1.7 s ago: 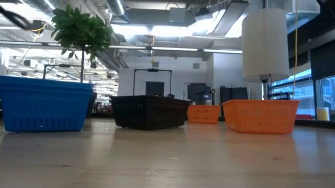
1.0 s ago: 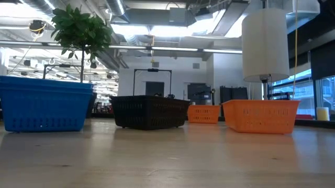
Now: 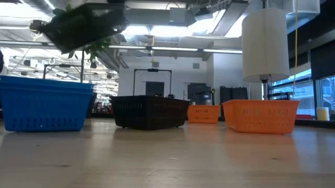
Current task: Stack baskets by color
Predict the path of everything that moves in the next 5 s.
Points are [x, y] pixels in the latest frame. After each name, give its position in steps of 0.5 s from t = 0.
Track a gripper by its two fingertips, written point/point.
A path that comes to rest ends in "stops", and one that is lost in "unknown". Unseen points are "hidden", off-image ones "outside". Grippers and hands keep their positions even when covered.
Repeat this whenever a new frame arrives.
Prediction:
black plastic basket: [84, 28] [120, 53] [138, 75] [141, 86] [143, 93] [145, 101] [146, 104] [146, 104] [146, 104] [146, 104] [146, 108]
robot's left gripper: [120, 19]/[120, 19] [151, 45]/[151, 45] [168, 58]/[168, 58] [170, 65]/[170, 65] [170, 66]/[167, 66] [168, 67]/[165, 67] [144, 31]/[142, 29] outside outside outside outside
robot's right gripper: outside outside outside outside outside outside outside outside [170, 58]/[170, 59] [172, 86]/[172, 86] [164, 71]/[164, 71]

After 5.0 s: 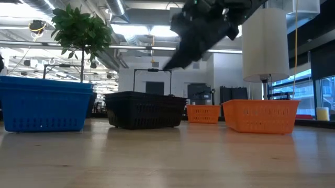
orange plastic basket: [203, 114] [203, 114] [203, 114] [203, 114] [203, 114] [203, 114] [203, 114] [203, 114] [203, 112] [190, 106] [168, 99]
robot's right gripper: [164, 71]/[164, 71] [143, 77]/[143, 77] [156, 95]/[156, 95] [161, 89]/[161, 89] [173, 69]/[173, 69] [194, 75]/[194, 76] [199, 91]/[199, 93] [202, 109]/[201, 110] [200, 115]/[199, 115] [190, 89]/[190, 89] [151, 78]/[151, 78]

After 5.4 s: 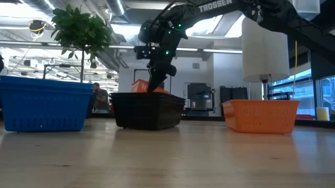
orange plastic basket: [260, 116] [260, 116] [260, 116] [260, 116] [260, 116] [260, 116] [260, 116] [260, 116] [257, 115] [224, 97] [179, 77]
robot's right gripper: [149, 93]/[149, 93] [148, 95]/[147, 95] [151, 72]/[150, 71] [188, 66]/[188, 69] [229, 76]/[228, 78] [240, 100]/[238, 101] [236, 100]/[234, 102] [235, 106]/[233, 107] [229, 123]/[227, 123] [202, 96]/[201, 96] [153, 61]/[153, 61]

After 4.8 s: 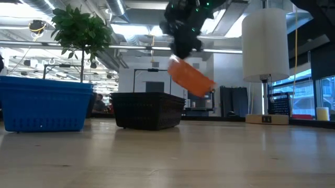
orange plastic basket: [191, 77] [166, 78] [146, 81] [150, 91] [151, 94] [150, 95] [150, 95] [150, 96] [151, 100] stops
robot's right gripper: [171, 71]/[171, 71] [143, 70]/[143, 70] [140, 66]/[140, 66] [143, 81]/[143, 81] [142, 82]/[142, 80] [142, 73]/[142, 72] [134, 75]/[134, 75] [146, 85]/[146, 85] [151, 84]/[151, 84] [142, 88]/[142, 88] [141, 79]/[141, 79]

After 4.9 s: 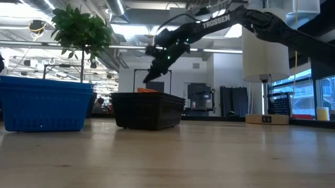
black plastic basket: [148, 109] [148, 109] [148, 109] [148, 109] [148, 109] [148, 109] [148, 109] [148, 109] [148, 108] [151, 106] [174, 110]
stack of black baskets: [148, 112] [148, 112] [148, 112] [148, 112] [148, 112] [148, 112] [148, 112] [148, 112] [148, 112] [152, 110] [174, 113]
orange plastic basket: [151, 100] [151, 100] hidden hidden hidden hidden hidden hidden hidden hidden [150, 109]
robot's right gripper: [143, 84]/[143, 84] [142, 89]/[142, 89] [154, 80]/[154, 80] [178, 95]/[178, 95] [179, 109]/[179, 109] [169, 106]/[169, 106] [172, 77]/[172, 77] [173, 66]/[172, 68] [159, 71]/[159, 76] [153, 106]/[153, 106] [182, 120]/[182, 120]

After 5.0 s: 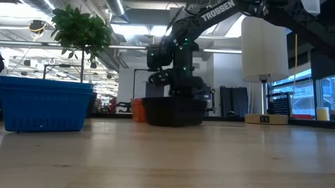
black plastic basket: [174, 110] [188, 111] [191, 111] stops
stack of black baskets: [174, 113] [188, 113] [191, 113] stops
stack of blue baskets: [44, 104] [44, 104] [44, 104] [44, 104] [44, 104] [50, 102] [82, 104] [121, 107] [129, 108] stops
robot's right gripper: [182, 120]/[182, 120] [196, 116]/[196, 116] [168, 79]/[168, 79] [105, 26]/[105, 26] [71, 51]/[71, 51] [81, 88]/[81, 88] [103, 98]/[103, 98] [136, 102]/[136, 102] [140, 43]/[140, 43] outside outside

